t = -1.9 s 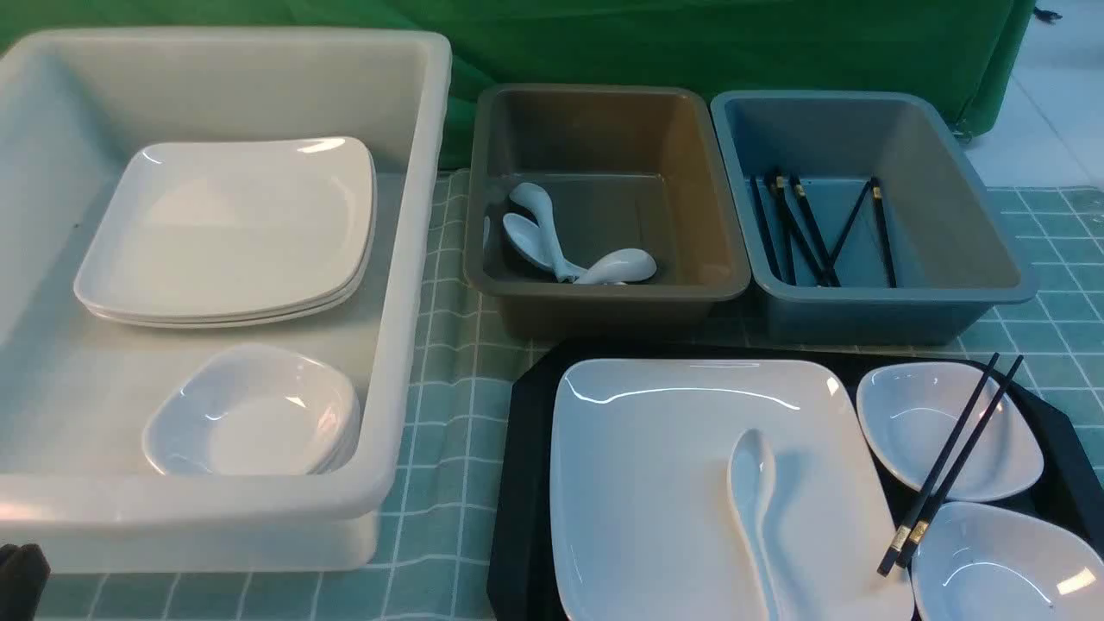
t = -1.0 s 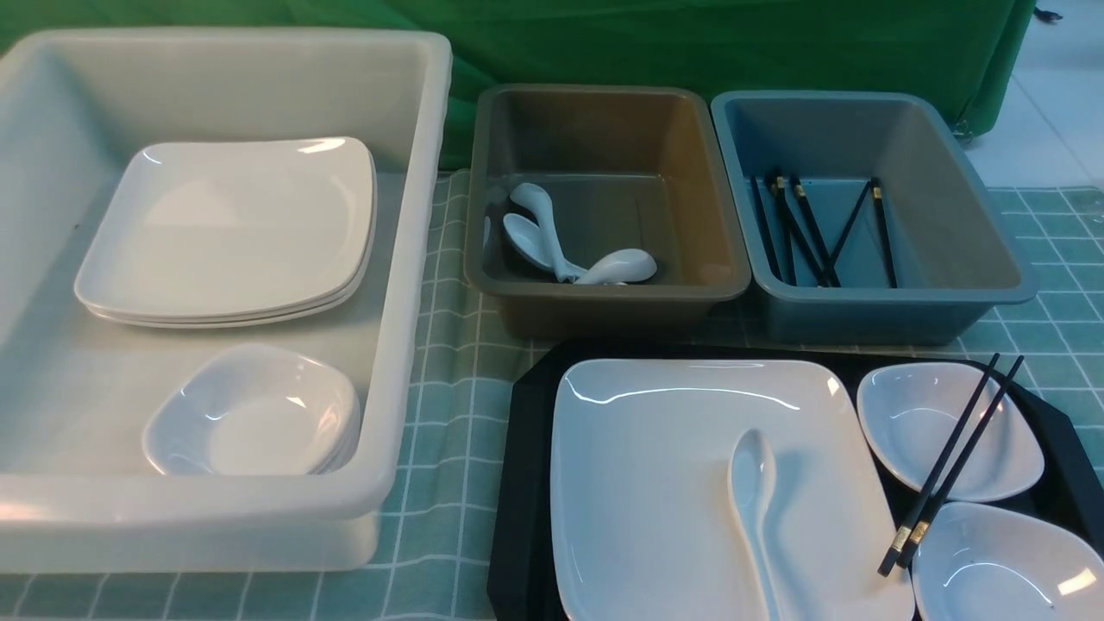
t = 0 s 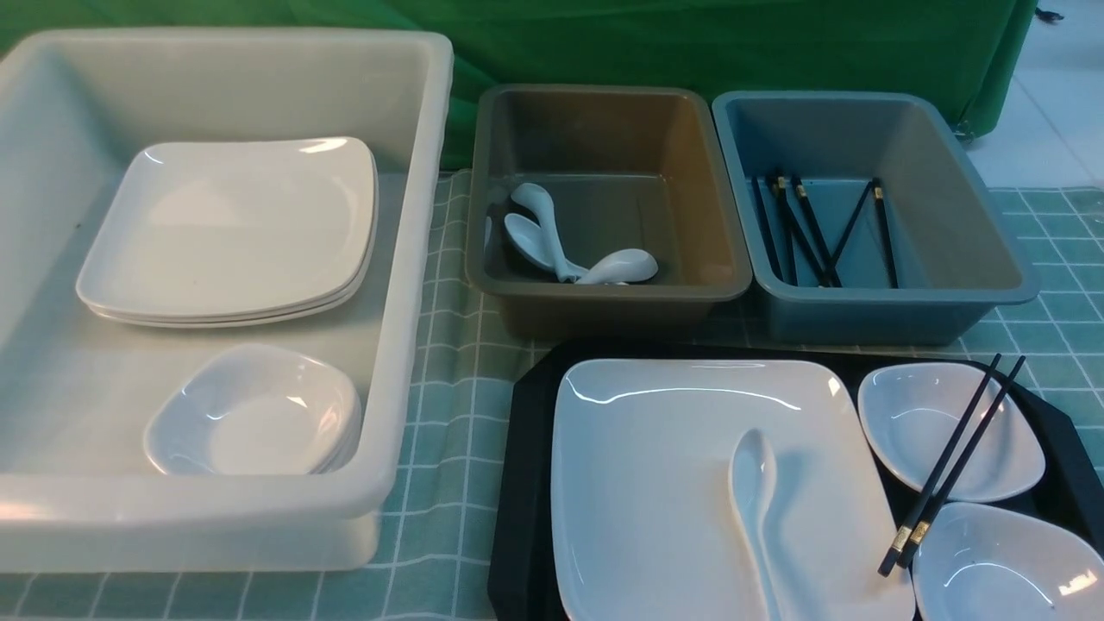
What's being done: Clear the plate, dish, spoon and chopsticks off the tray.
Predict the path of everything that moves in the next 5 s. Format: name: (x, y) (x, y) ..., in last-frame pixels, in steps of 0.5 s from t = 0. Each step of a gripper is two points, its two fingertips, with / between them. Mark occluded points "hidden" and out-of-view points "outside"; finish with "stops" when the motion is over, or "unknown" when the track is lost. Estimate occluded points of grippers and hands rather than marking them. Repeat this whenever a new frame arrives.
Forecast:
white ceramic spoon: (754, 517) (754, 517) (754, 517) (754, 521) (710, 382) (638, 238) (569, 229) stops
pair of black chopsticks: (949, 466) (949, 466) (949, 466) (952, 467) (954, 467) (954, 467) (954, 467) (954, 467) (956, 468) (964, 470) (973, 472)
robot's left gripper: outside (491, 428)/(491, 428) (743, 540)/(778, 555) (733, 591)/(808, 617) (714, 519)/(718, 521) (665, 139)/(668, 139) (569, 188)/(606, 189) (524, 62)/(525, 62) (435, 161)/(437, 162) (431, 195)/(432, 195) (432, 194)/(433, 194)
robot's right gripper: outside outside outside outside outside outside (1102, 400)/outside (1017, 381)/(1086, 398) (919, 417)/(996, 441) (934, 449)/(953, 456) (945, 453)/(963, 460)

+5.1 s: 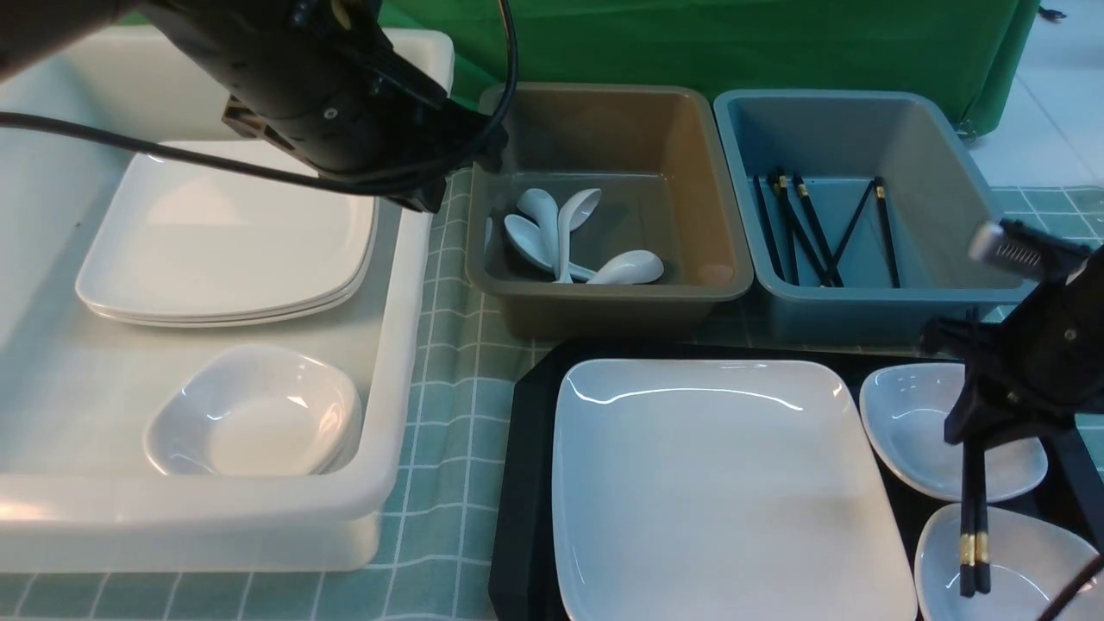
pair of black chopsticks: (975, 473) (923, 380) (871, 288) (847, 229) stops
small white dish: (1013, 573) (1013, 573) (1013, 573) (1013, 573) (1013, 573) (1020, 573) (1043, 531) (935, 446) (624, 392) (312, 339) (254, 393)
robot's left gripper: (432, 194)/(433, 195) (431, 214)/(433, 215) (445, 231)/(447, 232) (461, 240)/(463, 241) (460, 254)/(462, 254) (411, 297)/(413, 297) (336, 242)/(338, 243) (139, 272)/(141, 272) outside outside outside
robot's right gripper: (952, 429)/(970, 435) (936, 188)/(952, 194) (868, 139)/(891, 147) (994, 145)/(1008, 145) outside/(1009, 587) outside (1029, 619)/(1040, 611) (947, 327)/(957, 322) (416, 131)/(424, 126) (211, 348)/(218, 341) (233, 422)/(268, 381)

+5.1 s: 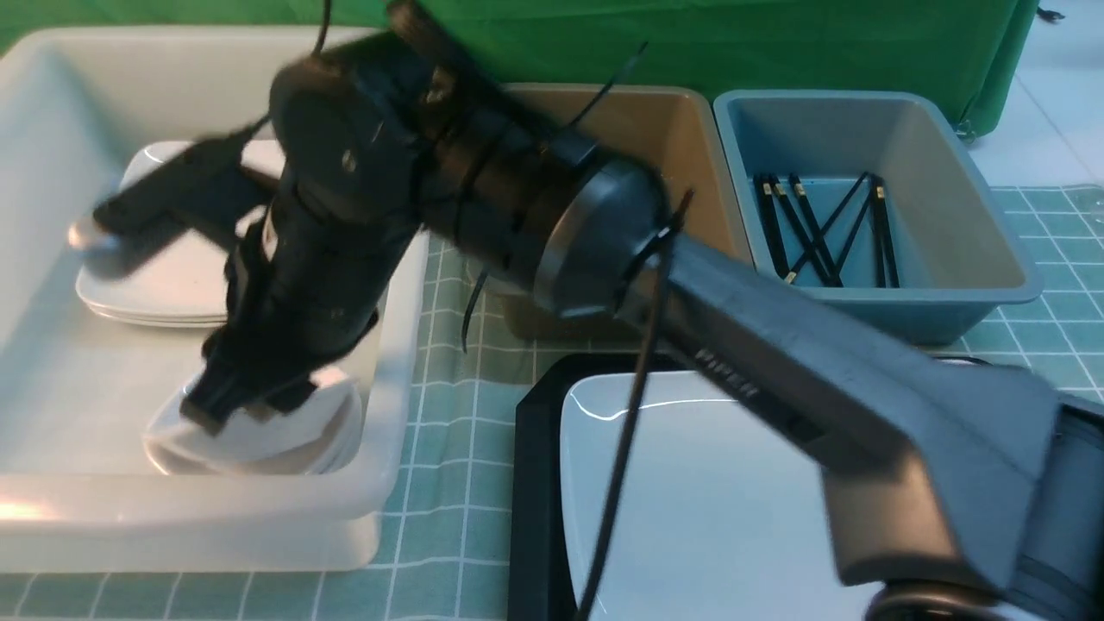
small white dish: (956, 428) (956, 428) (956, 428) (967, 425) (978, 423) (911, 318) (825, 186) (414, 232) (259, 321) (254, 355) (249, 388)
robot's left gripper: outside outside (271, 312)/(273, 312) (408, 408)/(410, 409) (397, 406)/(399, 406) (374, 401)/(375, 401) (141, 323)/(143, 323) outside outside outside (159, 247)/(161, 247)
robot's right gripper: (247, 406)/(285, 364) (418, 135)/(443, 113) (1022, 385)/(1054, 367) (950, 516)/(1011, 468) (929, 480)/(945, 464) (950, 459)/(957, 453) (787, 217)/(795, 211) (267, 215)/(275, 206) (228, 378)/(242, 360) (205, 361)/(248, 314) (765, 56)/(768, 54)

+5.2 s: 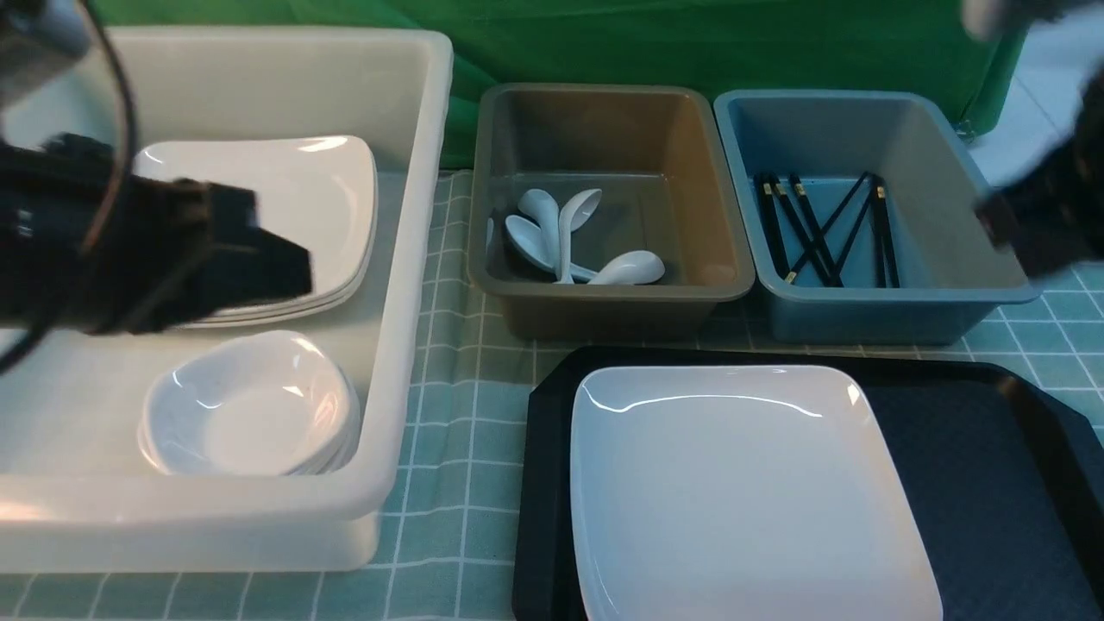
large white square plate: (749, 505) (749, 505) (744, 505) (791, 505) (851, 505) (887, 505) (888, 506) (900, 505) (920, 515) (855, 494) (838, 492)
robot's left gripper: (300, 273)/(301, 273) (539, 507)/(540, 507) (539, 507)/(541, 507) (543, 498)/(545, 498) (584, 498)/(585, 499) (708, 525)/(717, 527) (695, 569)/(782, 572) (738, 585)/(778, 583) (754, 583)/(763, 583) (697, 483)/(700, 483) (697, 456)/(700, 456)
robot's right gripper: (1023, 260)/(1030, 257) (896, 537)/(965, 538) (893, 548)/(915, 550) (998, 544)/(1018, 547) (1039, 546)/(1094, 559) outside outside outside outside outside outside

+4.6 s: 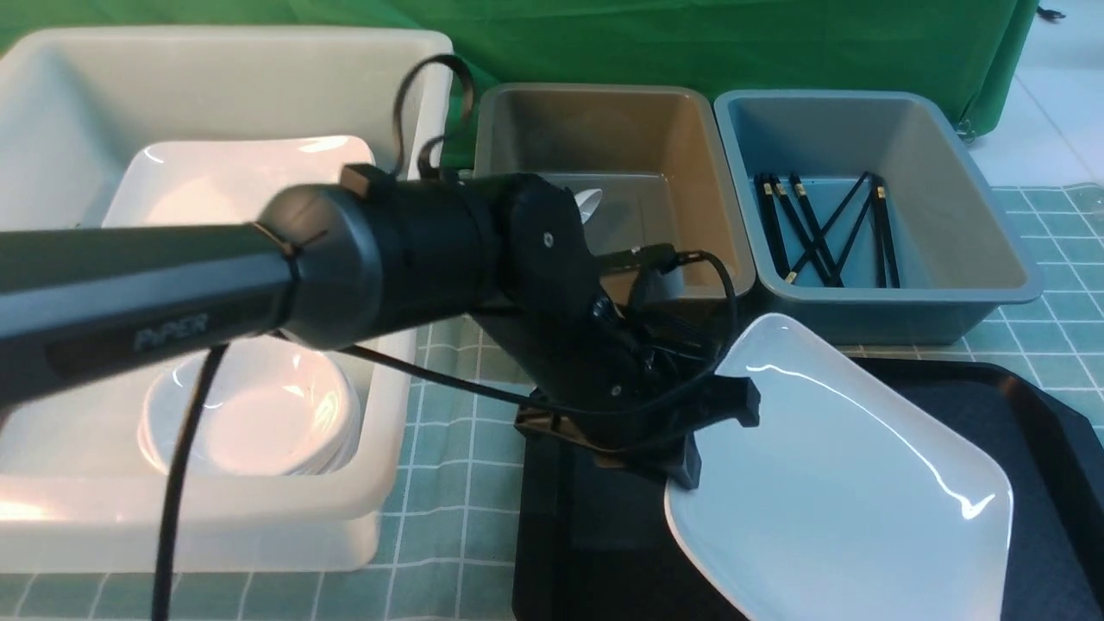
large white square plate: (838, 488) (838, 493) (838, 509) (838, 518) (838, 528) (854, 515) (871, 501) (887, 488) (871, 455) (839, 402) (664, 219)
robot's left gripper: (687, 473)/(690, 473) (696, 457)/(698, 457) (670, 493)/(673, 493) (668, 523)/(674, 523) (647, 558)/(673, 559) (661, 584)/(694, 587) (711, 546)/(721, 546) (737, 470)/(740, 470) (698, 422)/(702, 422) (691, 360)/(695, 360) (545, 140)/(548, 138)

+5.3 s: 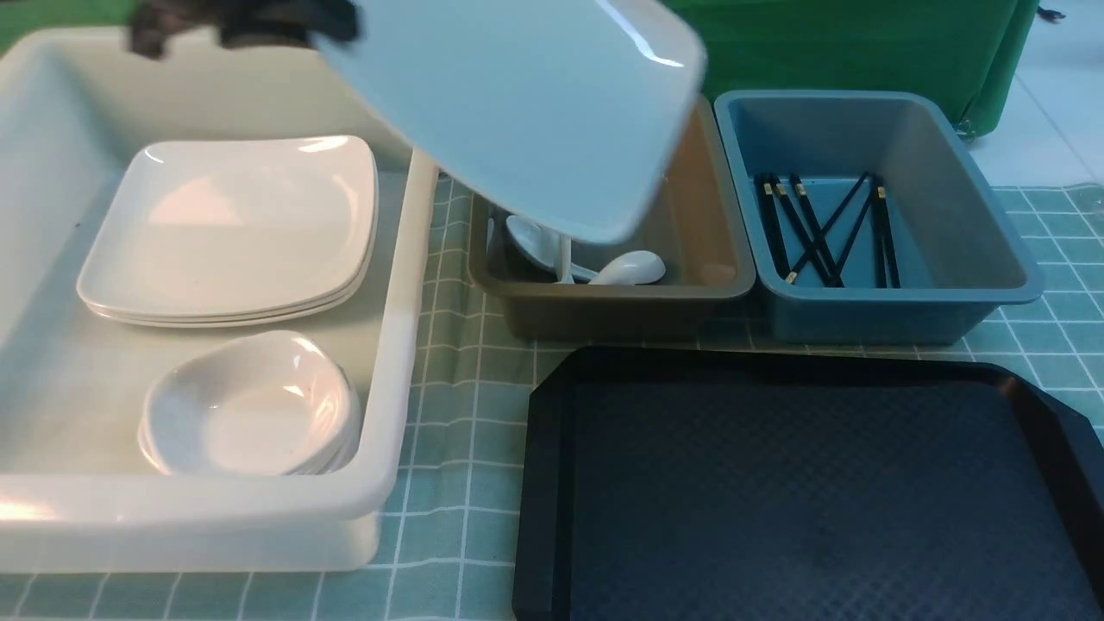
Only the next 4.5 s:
large white square plate: (509, 72) (391, 107) (274, 141) (207, 172) (216, 196) (224, 213) (231, 221) stops
robot's left gripper: (328, 30)/(331, 27) outside (56, 129)/(59, 127) (83, 182)/(86, 180) (89, 233)/(118, 217) (75, 272)/(118, 254) (77, 163)/(81, 161) outside (154, 184)/(154, 184) (37, 440)/(39, 442)

